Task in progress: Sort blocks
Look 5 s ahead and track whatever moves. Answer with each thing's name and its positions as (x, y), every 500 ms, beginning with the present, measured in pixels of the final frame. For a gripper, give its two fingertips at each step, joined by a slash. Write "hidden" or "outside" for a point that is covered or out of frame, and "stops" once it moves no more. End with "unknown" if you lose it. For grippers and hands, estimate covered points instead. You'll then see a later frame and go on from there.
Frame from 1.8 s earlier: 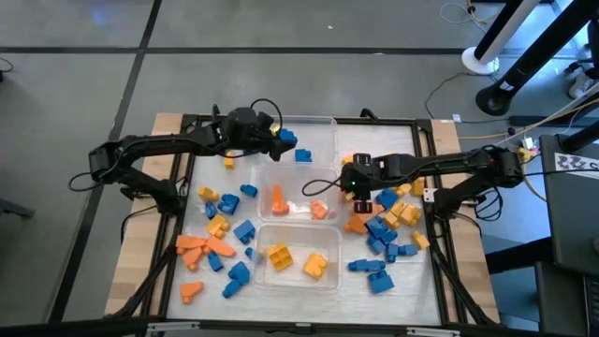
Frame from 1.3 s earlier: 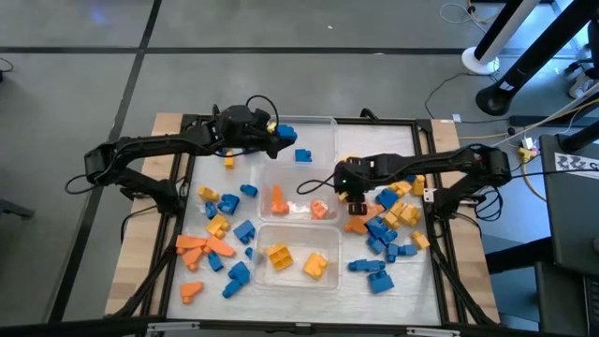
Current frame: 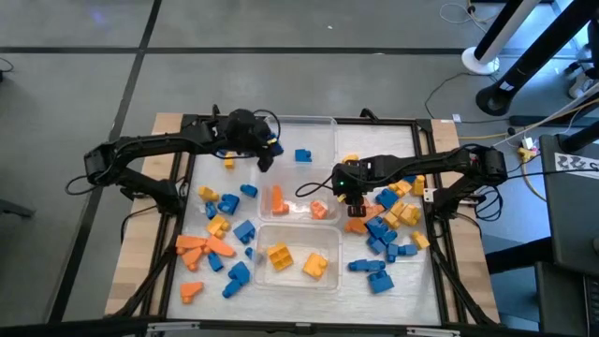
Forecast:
blue two-stud block: (275, 146) (290, 158) stops
long orange block: (279, 200) (279, 200) (279, 200) (279, 200) (279, 200) (279, 200) (279, 200) (279, 200) (279, 201) (282, 203) (297, 203)

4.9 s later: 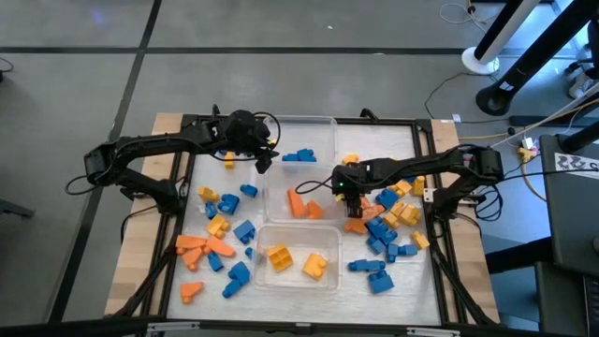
orange wedge block: hidden hidden hidden hidden hidden (300, 195) (299, 208) stops
robot's left gripper: (274, 145)/(278, 153) (274, 145)/(278, 153) (274, 140)/(279, 148) (246, 137)/(251, 146) (219, 155)/(225, 162) (217, 159)/(223, 167) (220, 162)/(225, 171) (224, 166)/(229, 175) (227, 162)/(236, 164) (209, 192)/(219, 194) (198, 190)/(209, 192)
robot's right gripper: (345, 200)/(345, 191) (346, 206)/(346, 198) (350, 196)/(350, 188) (341, 179)/(341, 169) (310, 174)/(309, 164) (302, 198)/(299, 188) (303, 194)/(299, 178) (321, 175)/(316, 160) (334, 163)/(327, 147) stops

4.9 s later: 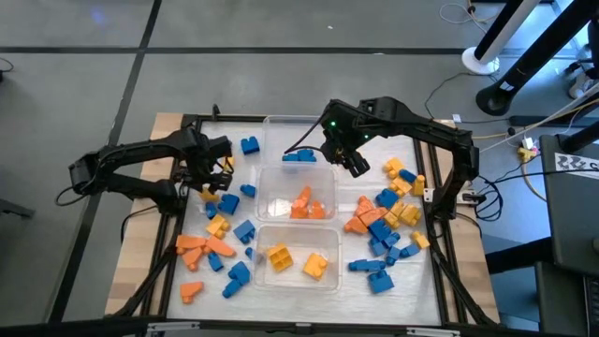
yellow sloped block: (208, 195) (208, 195) (211, 198) (212, 201) (213, 201) (213, 202) (213, 202) (213, 203) (216, 204) (230, 200) (258, 191)
robot's left gripper: (202, 191)/(212, 193) (197, 184)/(208, 186) (200, 187)/(210, 189) (200, 190)/(210, 191) (204, 202)/(215, 204) (207, 199)/(217, 200) (208, 202)/(219, 203) (207, 203)/(217, 204) (210, 206)/(215, 206) (220, 199)/(225, 199) (252, 193)/(253, 194)
robot's right gripper: (335, 163)/(327, 148) (335, 163)/(326, 148) (335, 163)/(327, 148) (335, 163)/(326, 148) (335, 163)/(326, 148) (335, 163)/(326, 148) (335, 163)/(326, 148) (335, 163)/(326, 148) (335, 163)/(326, 148) (346, 158)/(337, 143) (366, 138)/(359, 123)

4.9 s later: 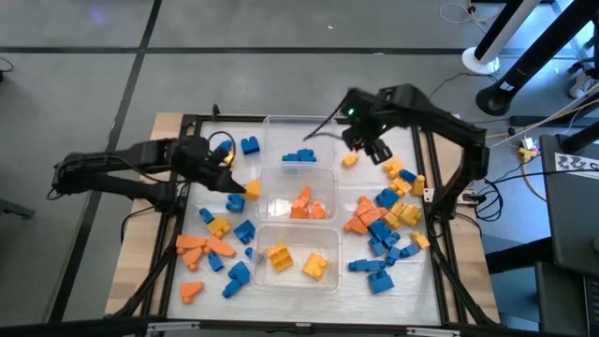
yellow sloped block: (251, 190) (273, 222) (284, 245) (292, 264) (297, 275) stops
small yellow block: (350, 160) (350, 160) (350, 160) (350, 160) (350, 160) (350, 160) (349, 161) (352, 162) (348, 167) (337, 175) (325, 182)
robot's left gripper: (244, 191)/(246, 191) (269, 221)/(268, 225) (271, 241)/(271, 245) (270, 240)/(272, 245) (271, 240)/(272, 245) (271, 239)/(273, 244) (271, 239)/(273, 244) (272, 238)/(273, 244) (273, 235)/(274, 242) (276, 212)/(276, 219) (259, 165)/(262, 171)
robot's right gripper: (362, 146)/(354, 130) (371, 132)/(365, 117) (362, 151)/(355, 139) (360, 161)/(352, 150) (359, 161)/(352, 150) (359, 163)/(353, 152) (358, 164)/(353, 154) (362, 164)/(359, 160) (368, 158)/(365, 153) (358, 140)/(355, 134) (335, 177)/(329, 171)

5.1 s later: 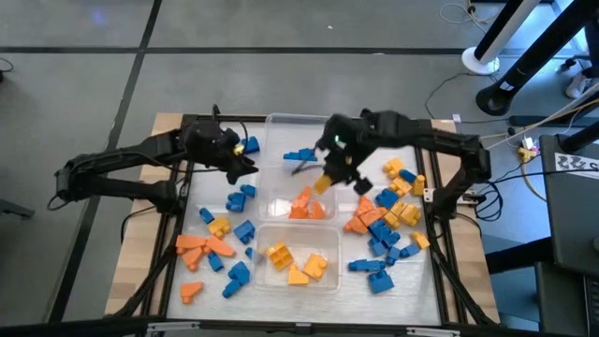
small yellow block: (323, 183) (308, 230) (307, 259) hidden (297, 252) stops
robot's left gripper: (253, 164)/(257, 171) (238, 175)/(242, 182) (229, 178)/(233, 185) (209, 189)/(213, 197) (194, 200)/(204, 203) (210, 208)/(210, 218) (213, 209)/(210, 220) (214, 210)/(207, 219) (209, 208)/(202, 217) stops
robot's right gripper: (330, 187)/(325, 181) (316, 234)/(310, 227) (309, 271)/(303, 264) (310, 275)/(299, 262) stops

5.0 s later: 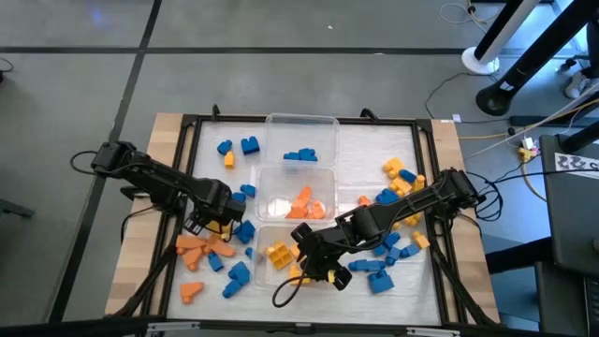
robot's left gripper: (210, 206)/(203, 215) (206, 211)/(199, 219) (216, 212)/(209, 221) (216, 213)/(209, 222) (213, 214)/(209, 220) (206, 205)/(203, 212) (242, 174)/(244, 182) (282, 127)/(288, 135) (281, 122)/(289, 133) stops
robot's right gripper: (310, 275)/(299, 262) (310, 275)/(299, 262) (310, 275)/(299, 262) (310, 275)/(299, 262) (311, 275)/(299, 262) (335, 234)/(325, 219) (340, 204)/(331, 189) (346, 158)/(340, 141) (364, 147)/(362, 133) (379, 184)/(375, 174) (369, 189)/(371, 178)

